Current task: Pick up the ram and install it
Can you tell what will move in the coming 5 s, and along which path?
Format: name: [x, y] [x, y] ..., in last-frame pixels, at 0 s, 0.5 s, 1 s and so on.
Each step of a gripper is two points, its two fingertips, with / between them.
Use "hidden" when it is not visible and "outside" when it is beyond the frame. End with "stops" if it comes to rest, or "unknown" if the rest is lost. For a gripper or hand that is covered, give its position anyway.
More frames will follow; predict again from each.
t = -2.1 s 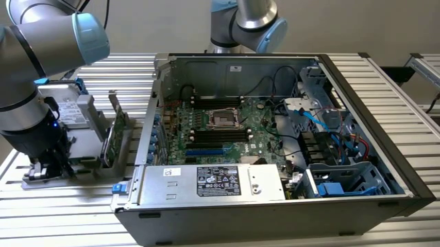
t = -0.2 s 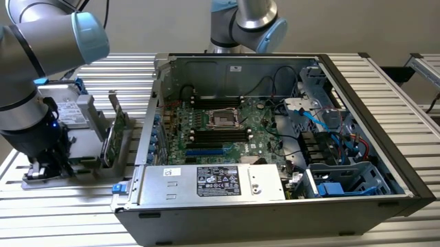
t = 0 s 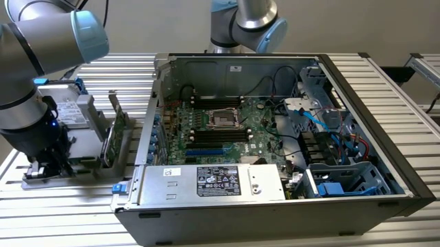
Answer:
green RAM stick: [61, 174] [59, 172] [58, 170] [57, 168] [55, 165] [52, 161] [49, 154] [47, 146] [48, 139] [53, 133] [60, 127]
gripper: [65, 173]/[65, 174] [64, 171]/[63, 172] [62, 169]/[62, 171] [61, 167]/[60, 169] [58, 163]/[57, 164] [55, 157]/[54, 158] [54, 150]/[53, 152] [54, 144]/[54, 145] [57, 137]/[56, 138] [61, 131]/[61, 132] [71, 125]/[70, 126]

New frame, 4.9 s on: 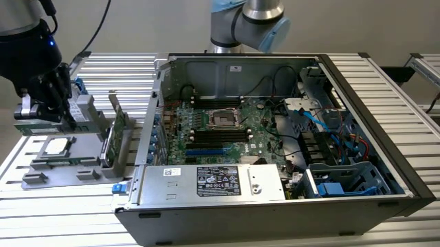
green RAM stick: [58, 128] [68, 122] [79, 117] [89, 112] [104, 107] [120, 104] [136, 103] [150, 103] [164, 104] [178, 105] [190, 106]
gripper: [69, 126]/[68, 127] [80, 120]/[79, 122] [91, 114]/[91, 116] [103, 108]/[103, 110] [117, 104]/[116, 105] [133, 102]/[133, 103] [147, 101]/[147, 103] [161, 101]/[161, 103] [174, 102]/[174, 103] [188, 103]/[188, 105] [200, 104]/[200, 105]

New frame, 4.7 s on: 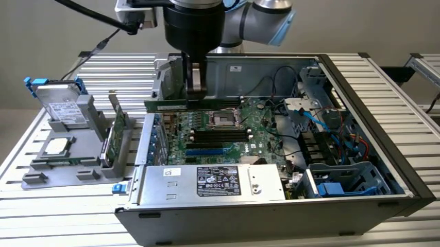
green RAM stick: [184, 106] [195, 107] [203, 107] [210, 107] [214, 105] [217, 103] [219, 101] [220, 97] stops
gripper: [193, 104]/[193, 105] [204, 104]/[204, 106] [213, 106]/[214, 108] [219, 106]/[219, 107] [223, 104]/[223, 105] [226, 102]/[226, 103] [227, 99]/[227, 100] [227, 95]/[227, 96] stops

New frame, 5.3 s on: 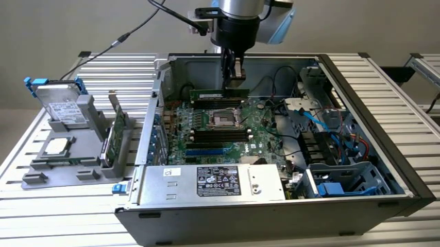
green RAM stick: [219, 94] [219, 95] [220, 100] [220, 105] [221, 108] [222, 112] [222, 114] [222, 116] [222, 119] [222, 122] [221, 126]
gripper: [226, 93]/[226, 94] [226, 93]/[226, 94] [226, 99]/[226, 100] [227, 103]/[227, 104] [228, 107]/[229, 108] [228, 110]/[229, 111] [228, 113]/[229, 114] [228, 115]/[228, 116] [228, 118]/[228, 119] [228, 120]/[228, 121] [228, 124]/[228, 125]

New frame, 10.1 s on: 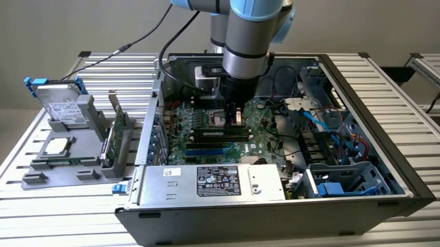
gripper: [228, 132]/[228, 133] [228, 132]/[228, 133] [228, 132]/[228, 133] [228, 132]/[228, 133] [228, 133]/[228, 134] [228, 133]/[228, 134] [228, 133]/[228, 134] [227, 131]/[228, 137] [226, 127]/[228, 138] [226, 120]/[229, 133] [226, 121]/[228, 131]

